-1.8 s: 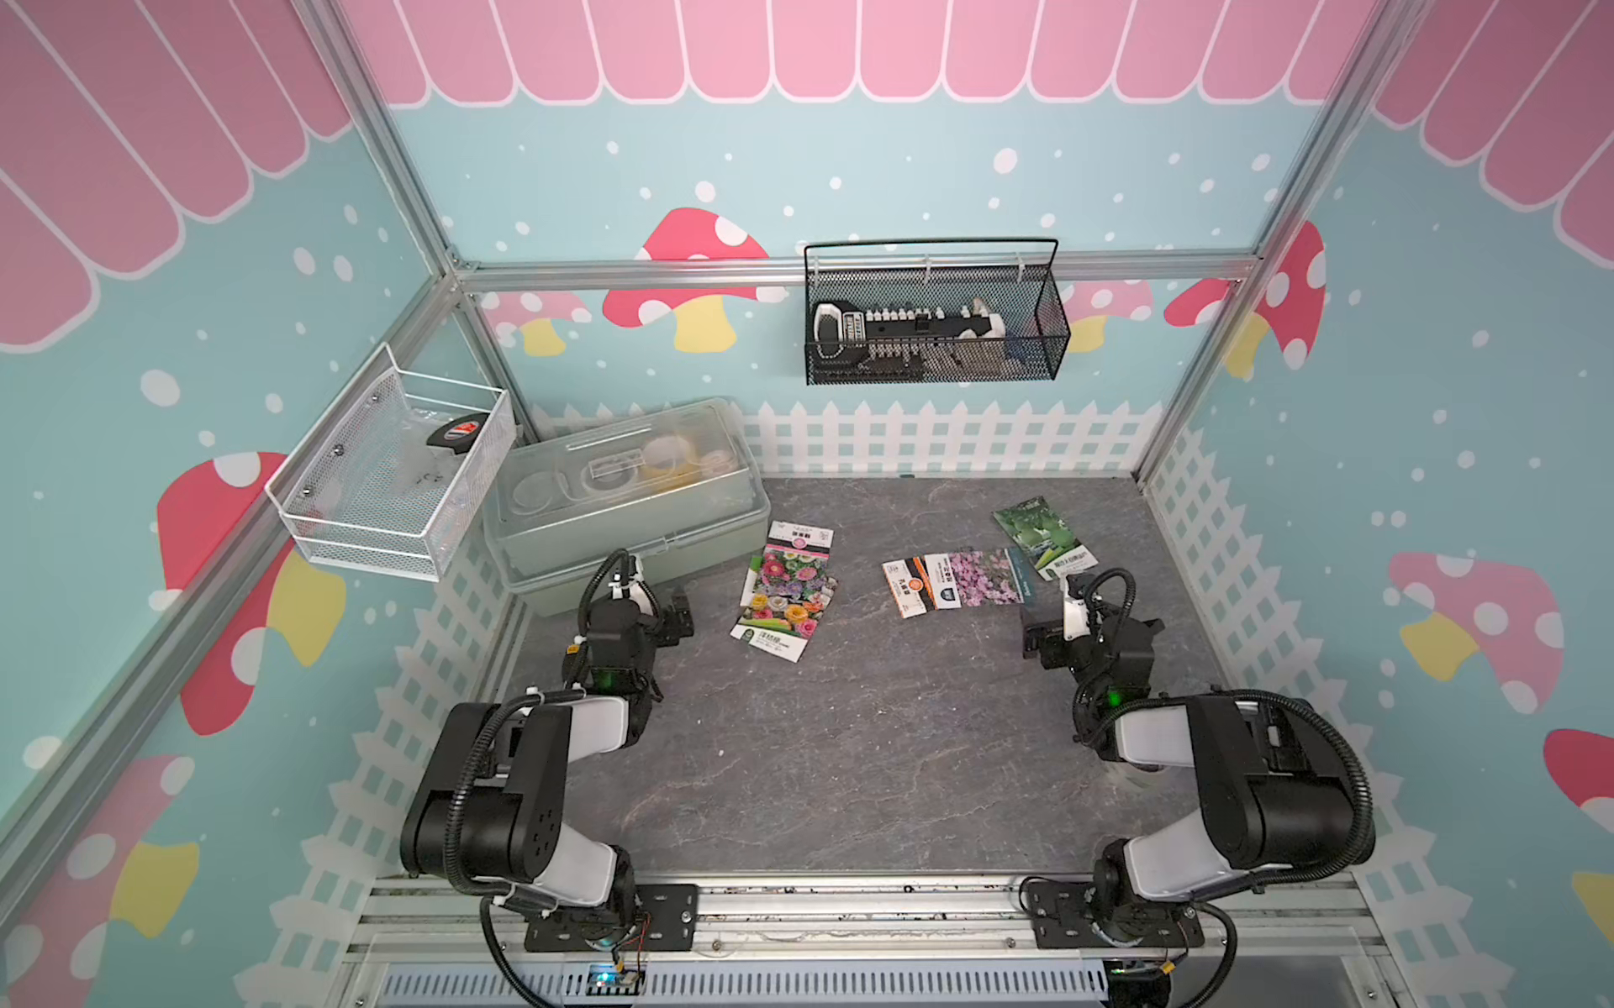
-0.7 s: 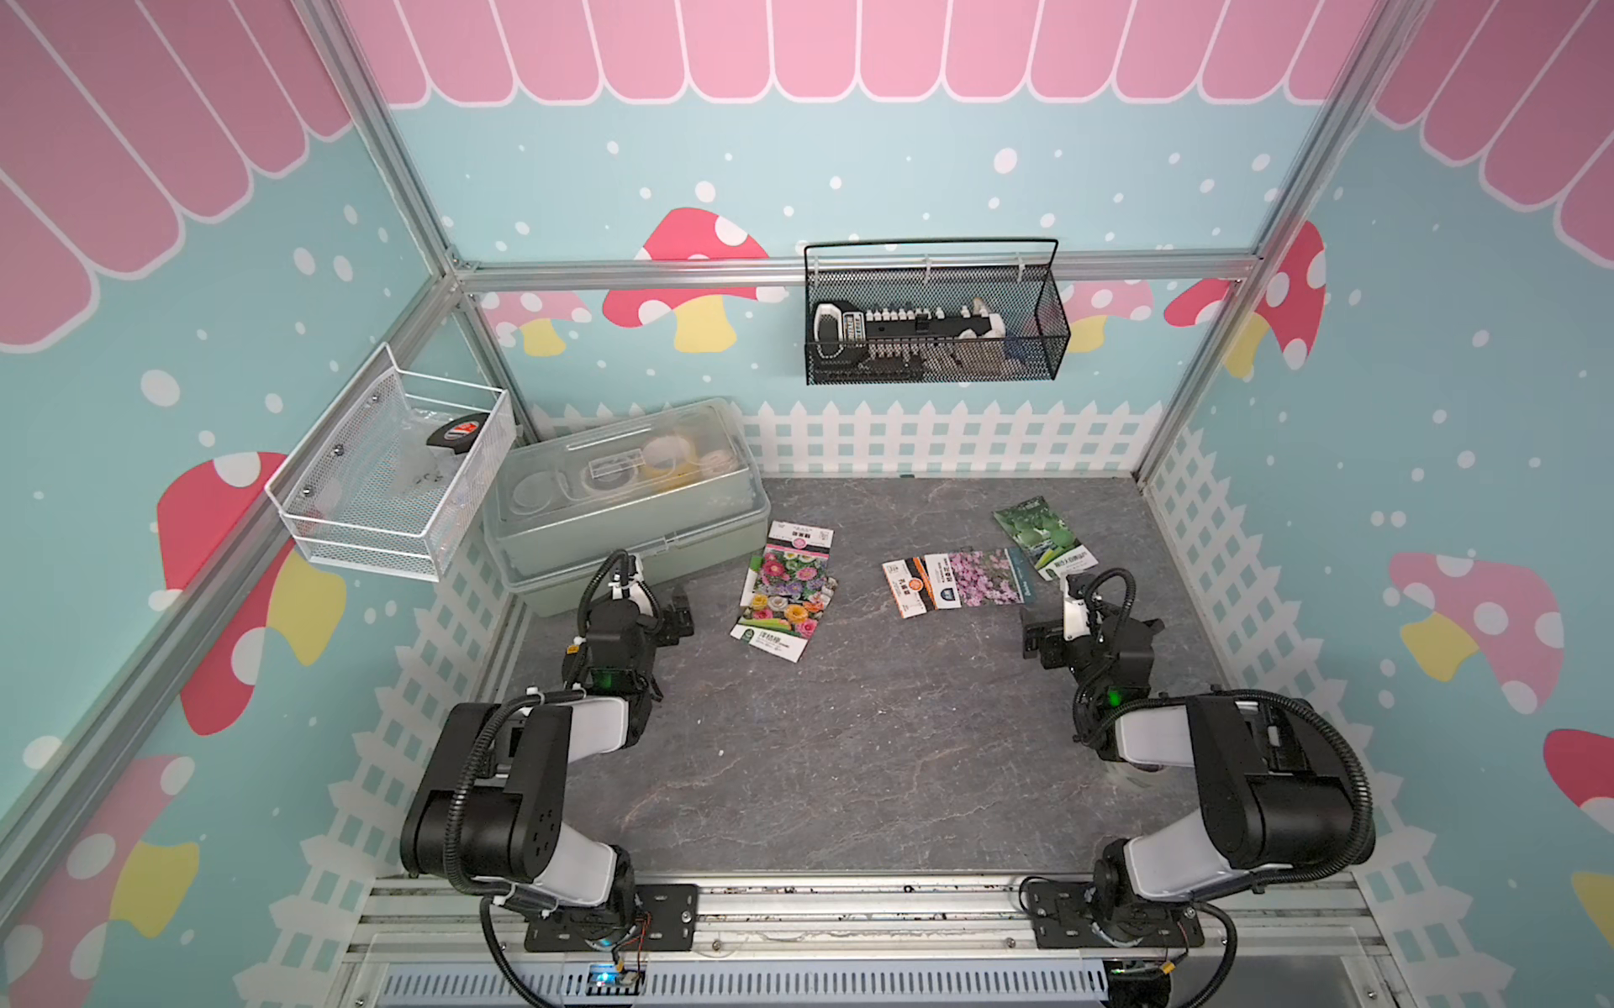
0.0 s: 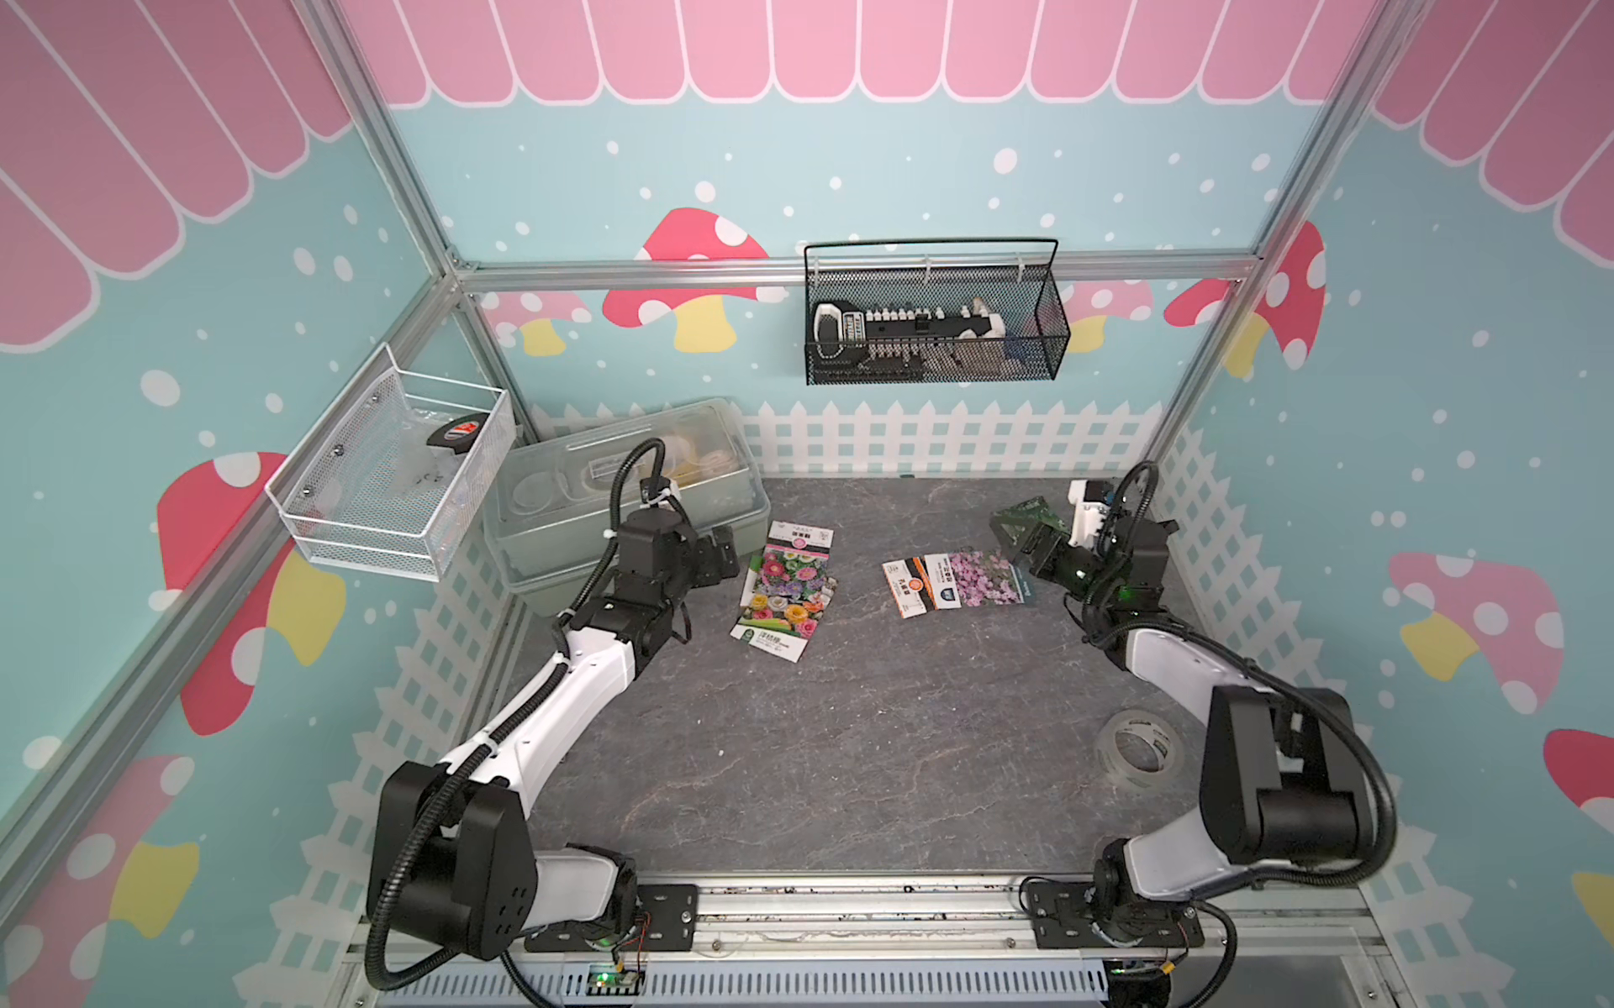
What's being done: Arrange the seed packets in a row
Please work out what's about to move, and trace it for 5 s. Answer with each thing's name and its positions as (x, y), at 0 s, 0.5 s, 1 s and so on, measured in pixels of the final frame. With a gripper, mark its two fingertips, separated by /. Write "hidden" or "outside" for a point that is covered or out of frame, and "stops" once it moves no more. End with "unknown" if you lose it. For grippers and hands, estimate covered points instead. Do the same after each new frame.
pink-banded hollyhock seed packet: (792, 562) (792, 562) (792, 562) (792, 562) (792, 562) (792, 562) (792, 562) (795, 560) (799, 536) (795, 550) (778, 619)
robot's left gripper: (667, 543)/(730, 532) (726, 591)/(782, 578) (748, 588)/(791, 573) (766, 568)/(796, 556) (756, 569)/(789, 557) (768, 562)/(795, 552) (755, 577)/(788, 567) (776, 574)/(778, 574) (791, 549)/(792, 548) (785, 549)/(787, 549) (764, 596)/(766, 595)
robot's right gripper: (993, 519)/(1025, 533) (869, 496)/(891, 513) (823, 548)/(854, 564) (811, 539)/(843, 555) (807, 538)/(838, 553) (801, 539)/(831, 554) (799, 542)/(823, 555) (803, 546)/(821, 558) (821, 553)/(848, 567) (828, 529)/(835, 551) (834, 551)/(842, 571)

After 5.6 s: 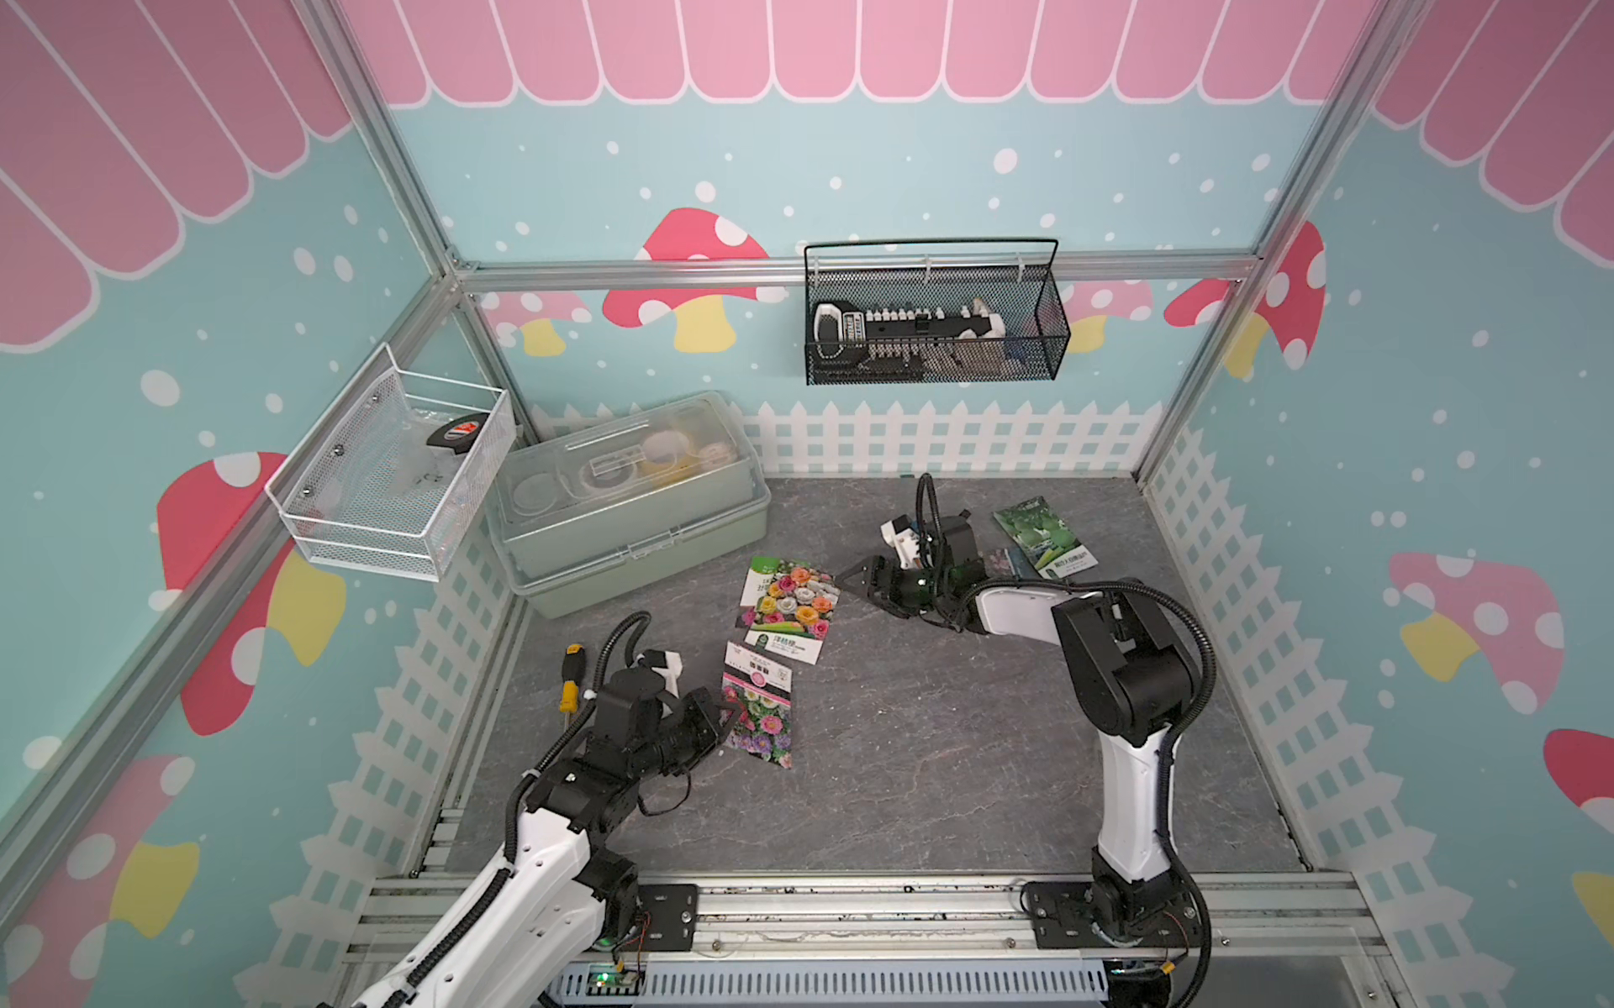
pink-banded hollyhock seed packet: (757, 703) (754, 725) (751, 743) stops
multicolored flower seed packet: (794, 612) (794, 612) (794, 612) (794, 612) (794, 612) (794, 612) (801, 611) (807, 610) (816, 589) (835, 578) (857, 572)
robot's left gripper: (738, 711)/(739, 710) (732, 746)/(733, 745) (699, 773)/(732, 732) (687, 702)/(737, 666) (766, 564)/(808, 552) (766, 588)/(805, 578) (764, 598)/(802, 587) (804, 601)/(813, 597) (814, 595)/(815, 595) (849, 579)/(849, 578) (861, 563)/(861, 562)
robot's right gripper: (836, 580)/(859, 594) (837, 590)/(861, 602) (837, 594)/(861, 607) (828, 604)/(854, 615) (821, 601)/(846, 613) (811, 608)/(836, 620) (810, 608)/(836, 620) (809, 607)/(833, 619) (840, 608)/(867, 622) (851, 595)/(869, 612) (853, 559)/(858, 568)

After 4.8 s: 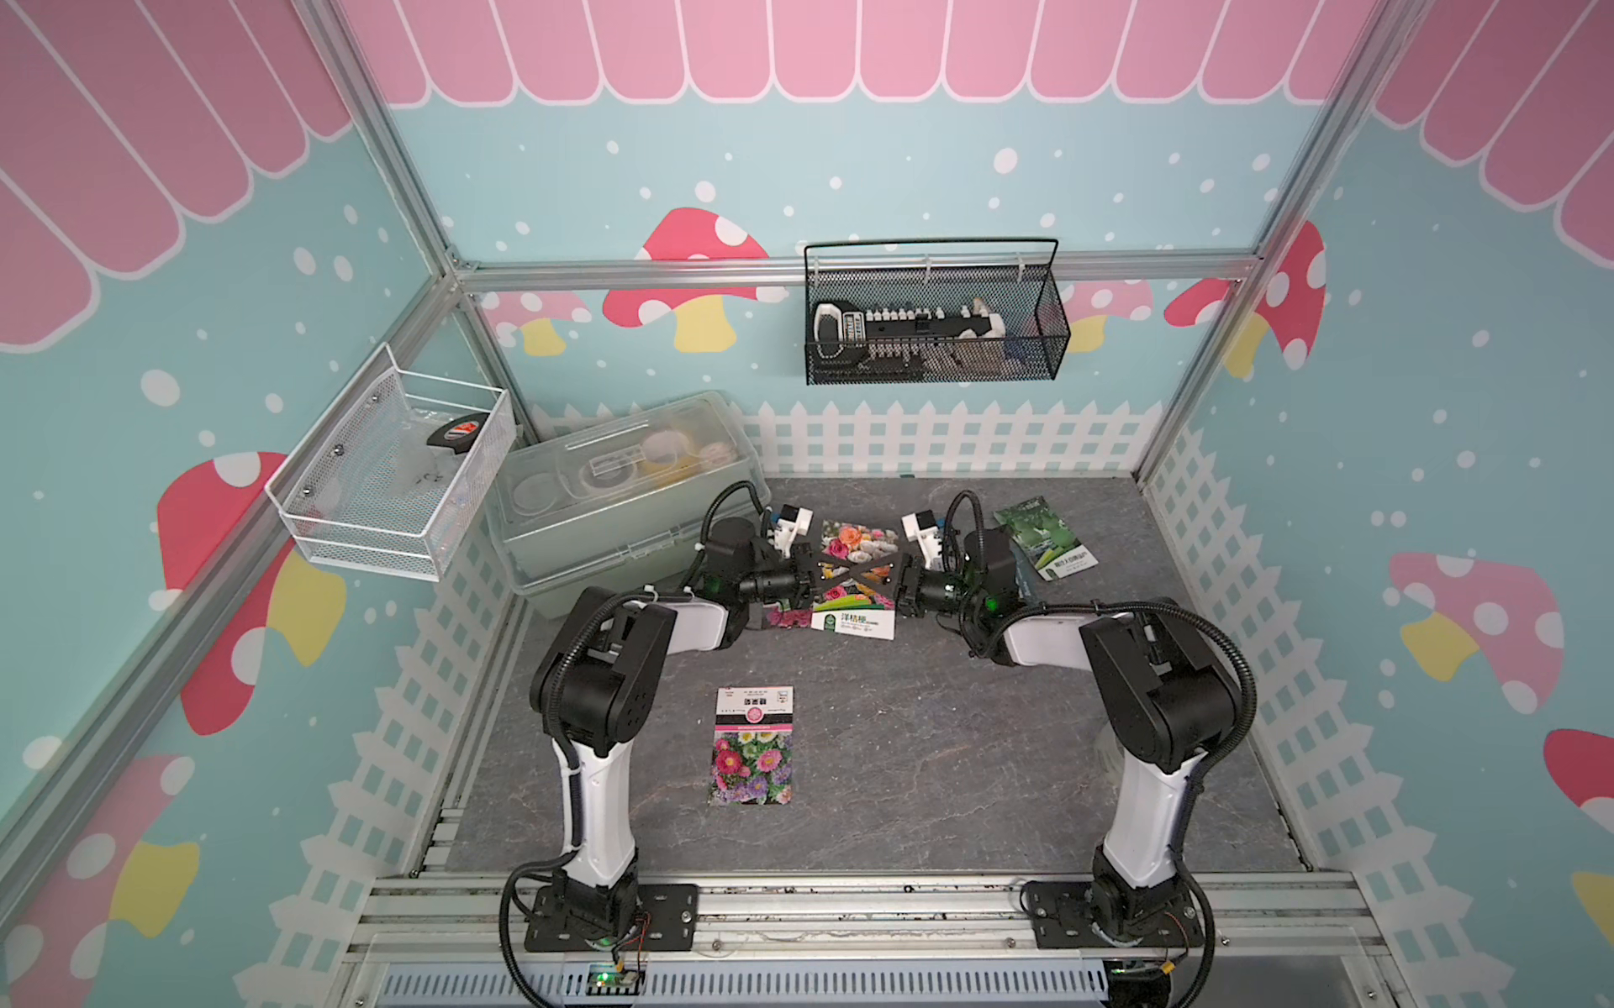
multicolored flower seed packet: (855, 580) (857, 578) (859, 585) (854, 623) (843, 683) (834, 732) (830, 735) (837, 745) stops
robot's left gripper: (858, 571)/(858, 570) (861, 566)/(861, 565) (857, 588)/(859, 579) (767, 558)/(799, 536) (726, 598)/(765, 575) (728, 605)/(767, 584) (730, 604)/(769, 583) (733, 604)/(772, 583) stops
robot's right gripper: (851, 569)/(860, 582) (858, 556)/(860, 561) (867, 552)/(867, 553) (874, 616)/(875, 617) (857, 688)/(858, 688) (844, 700)/(845, 701) (837, 706)/(838, 706) (842, 717)/(843, 718) (840, 713)/(840, 713) (835, 712)/(852, 720) (862, 694)/(894, 708)

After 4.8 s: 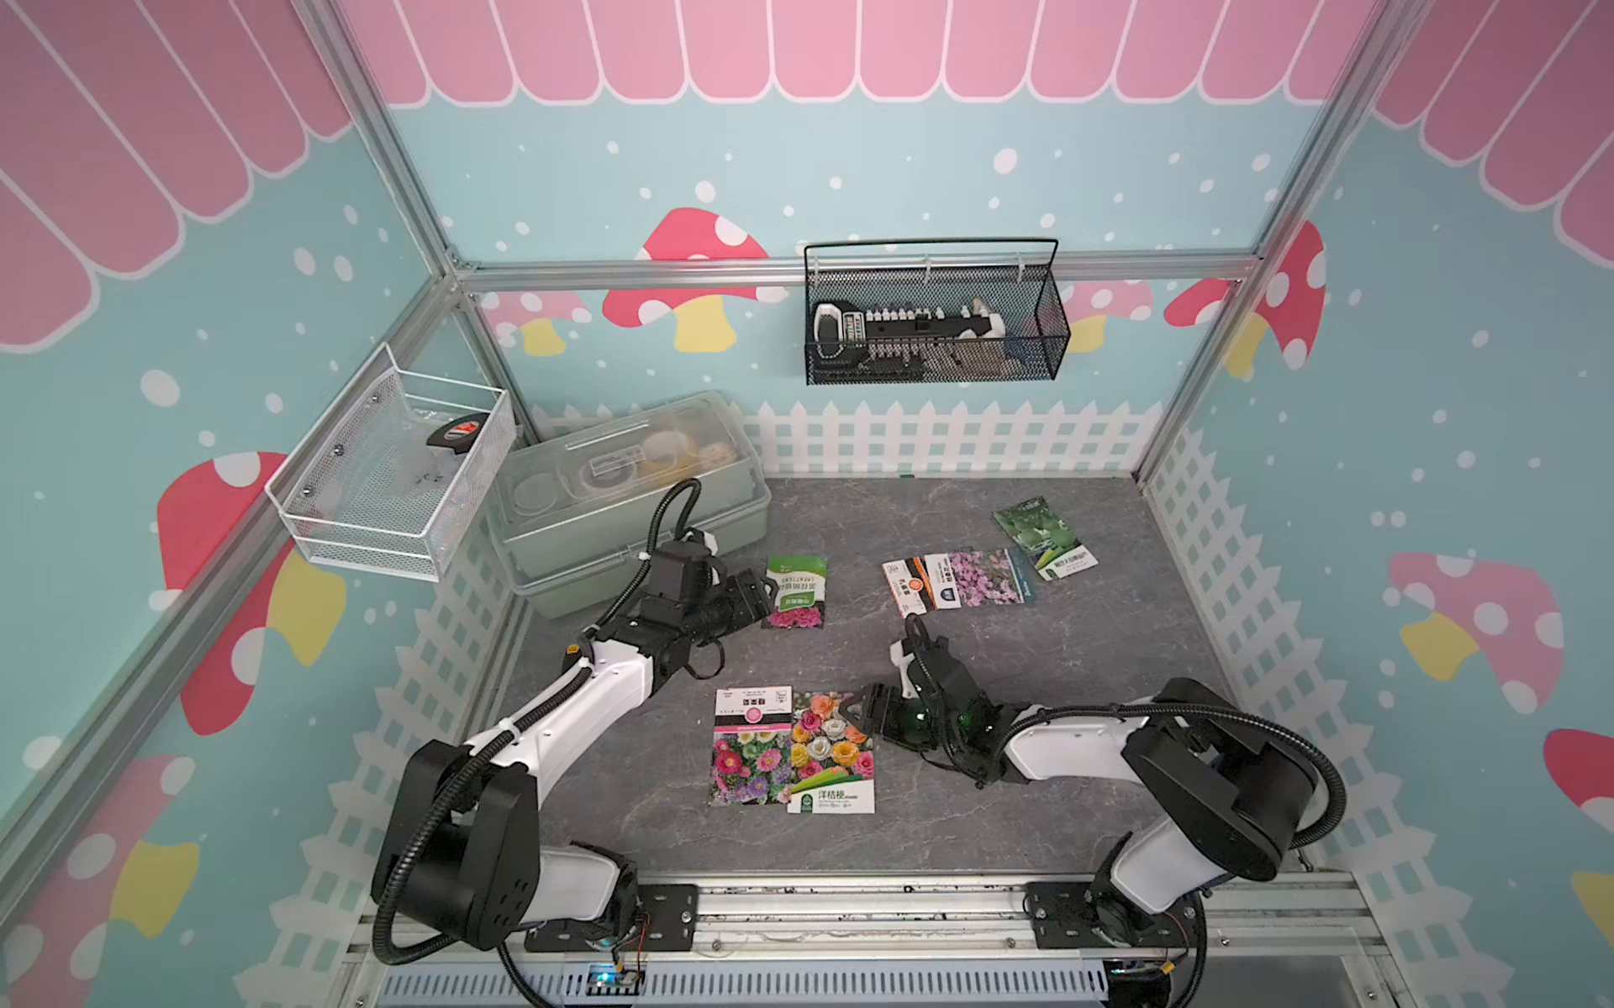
green and white seed packet with magenta flowers: (794, 592) (794, 592) (794, 592) (794, 592) (796, 592) (815, 582) (825, 581) (835, 575) (873, 615) (912, 659) (937, 720)
robot's left gripper: (736, 606)/(776, 587) (737, 605)/(776, 584) (749, 604)/(783, 583) (761, 598)/(796, 579) (767, 592)/(797, 573) (788, 590)/(807, 570) (790, 592)/(807, 571) (801, 598)/(816, 577) (815, 575)/(826, 559) (853, 600)/(868, 586) (853, 610)/(877, 597)
robot's right gripper: (842, 707)/(871, 719) (868, 645)/(904, 656) (825, 604)/(863, 613) (801, 588)/(837, 600) (792, 580)/(821, 595) (804, 591)/(816, 600) (822, 599)/(823, 600) (831, 586)/(831, 586) (870, 636)/(871, 636) (910, 686)/(911, 686) (935, 750)/(936, 750)

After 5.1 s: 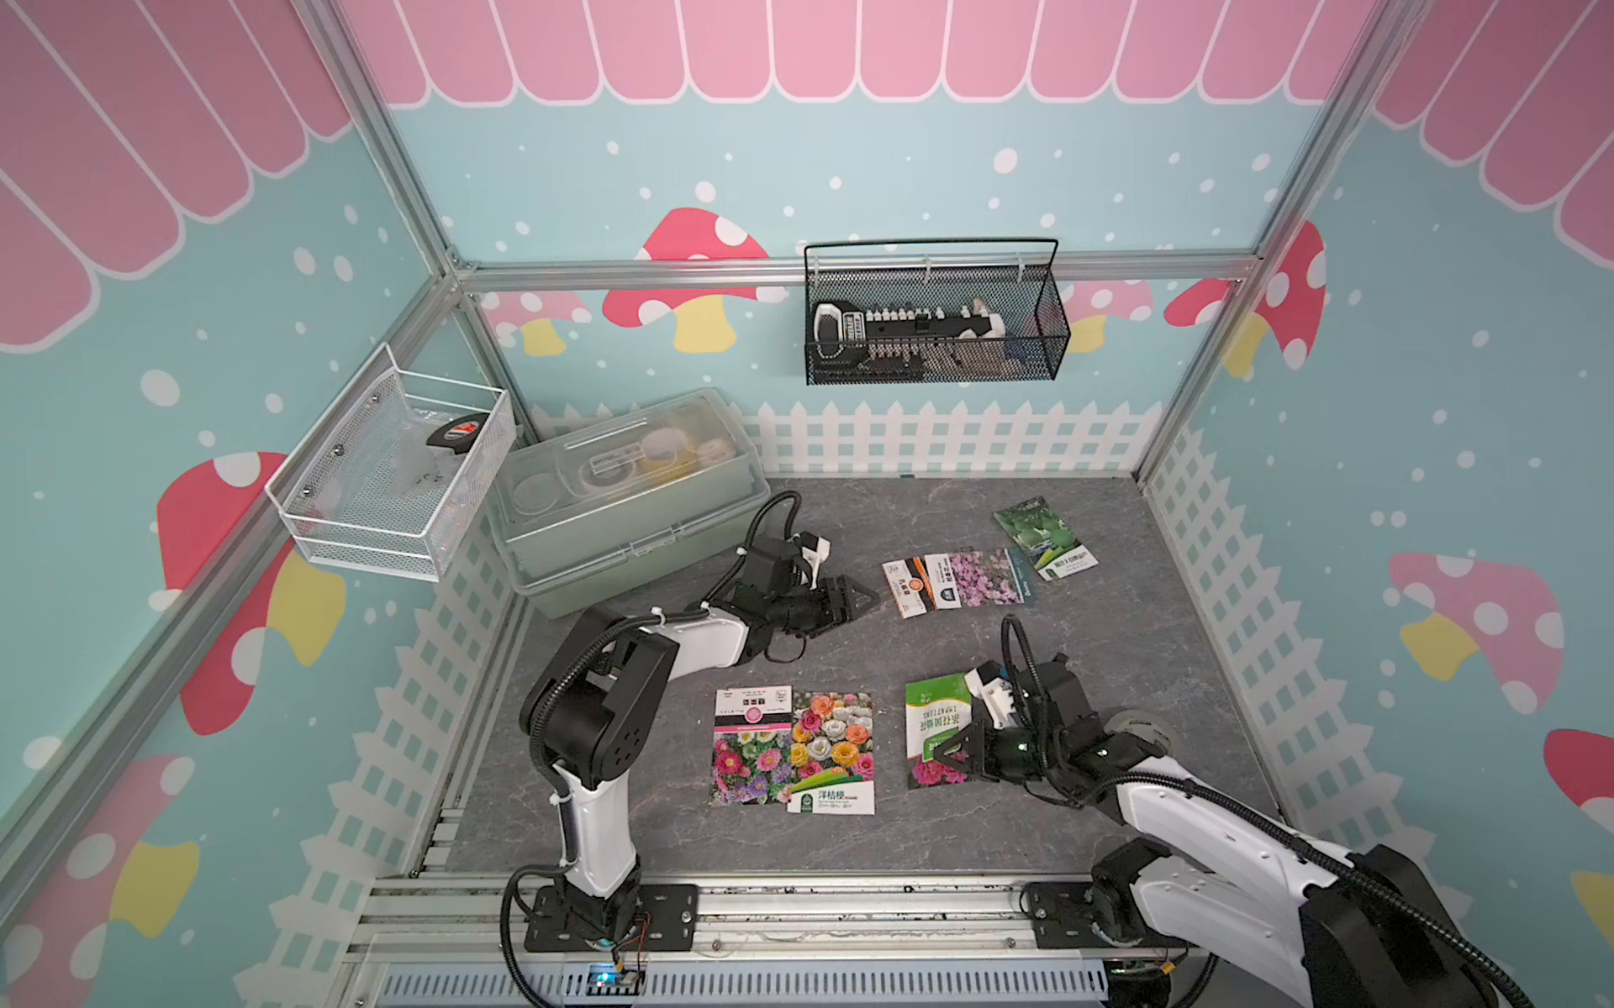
robot's left gripper: (852, 611)/(878, 599) (845, 618)/(874, 607) (843, 621)/(874, 609) (843, 622)/(873, 610) (843, 622)/(873, 610) (843, 622)/(873, 610) (843, 622)/(873, 610) (844, 618)/(875, 607) (863, 595)/(895, 579) (856, 569)/(887, 552) (895, 533)/(922, 523)
robot's right gripper: (934, 753)/(935, 754) (919, 765)/(920, 766) (913, 763)/(914, 763) (915, 768)/(923, 771) (913, 761)/(941, 768) (915, 762)/(943, 769) (907, 758)/(942, 767) (930, 759)/(987, 766) (957, 647)/(1012, 663) (961, 594)/(998, 628) (959, 573)/(978, 608)

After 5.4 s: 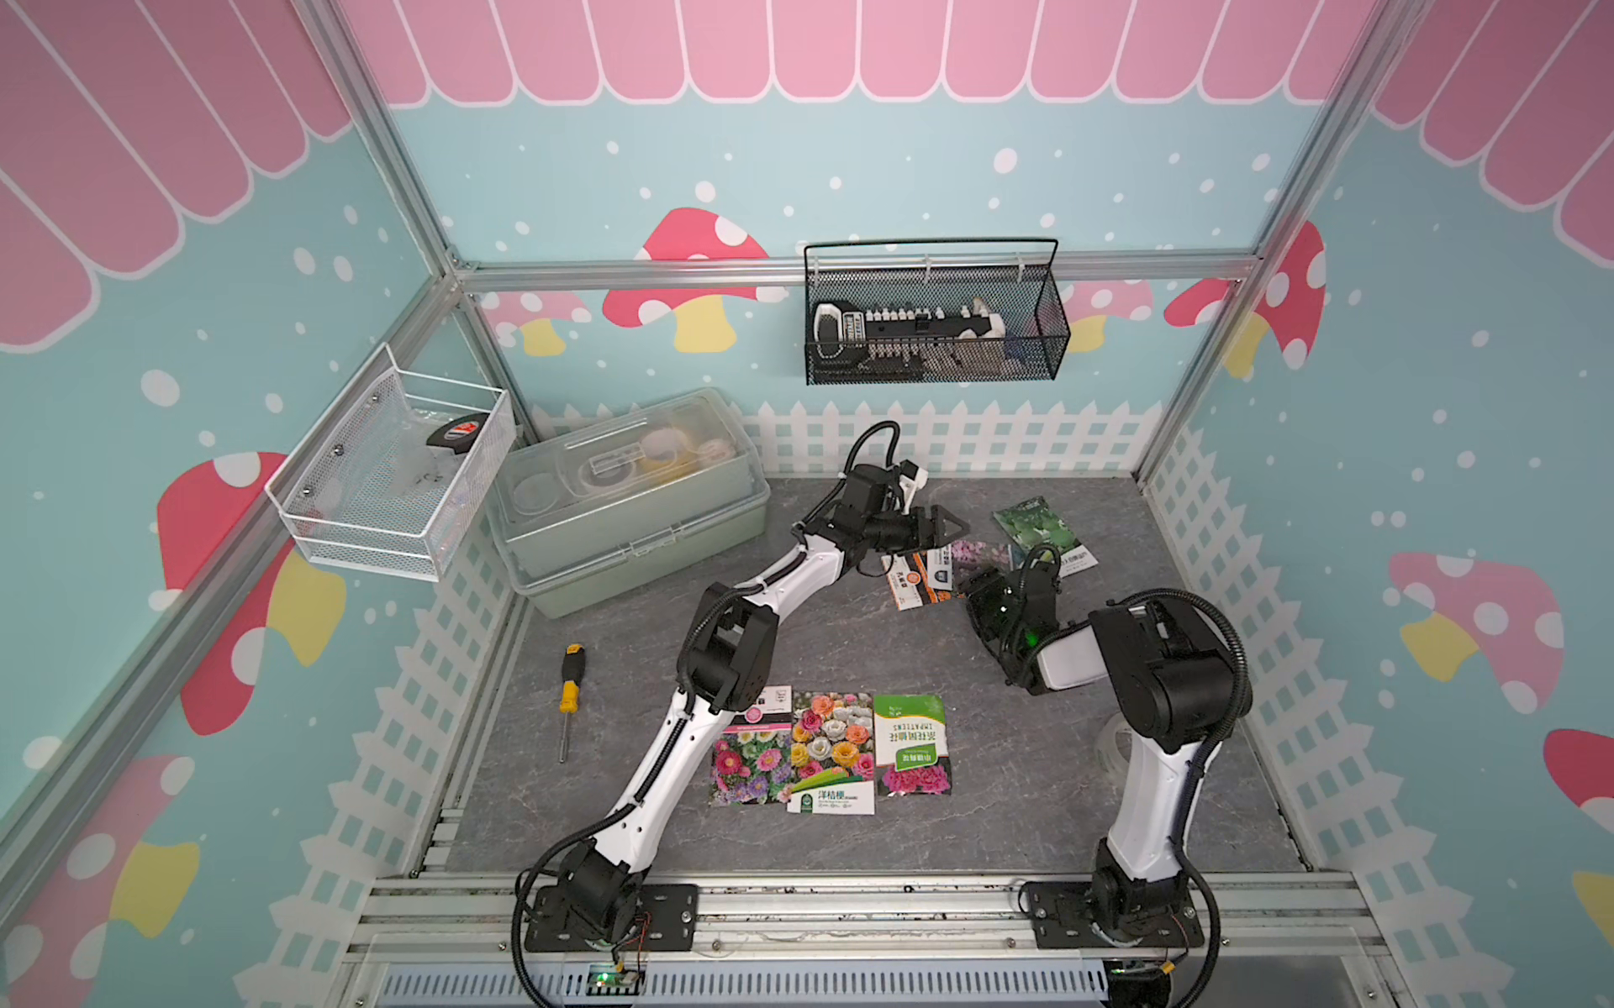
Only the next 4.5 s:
purple flower seed packet: (973, 564) (968, 561) (963, 558) (950, 567) (933, 584) (915, 601) (910, 607) (908, 606) (913, 591) (918, 582)
robot's left gripper: (938, 537)/(967, 530) (925, 557)/(955, 547) (924, 560)/(953, 550) (881, 575)/(913, 561) (875, 557)/(904, 541) (862, 584)/(880, 560) (872, 594)/(890, 569) (885, 602)/(904, 582) (899, 579)/(900, 578) (895, 558)/(895, 557)
robot's right gripper: (959, 567)/(970, 595) (966, 571)/(972, 589) (969, 572)/(969, 573) (940, 561)/(940, 562) (937, 593)/(937, 594) (941, 593)/(942, 594) (934, 611)/(951, 624) (926, 607)/(939, 619) (925, 607)/(937, 620) (931, 580)/(937, 599)

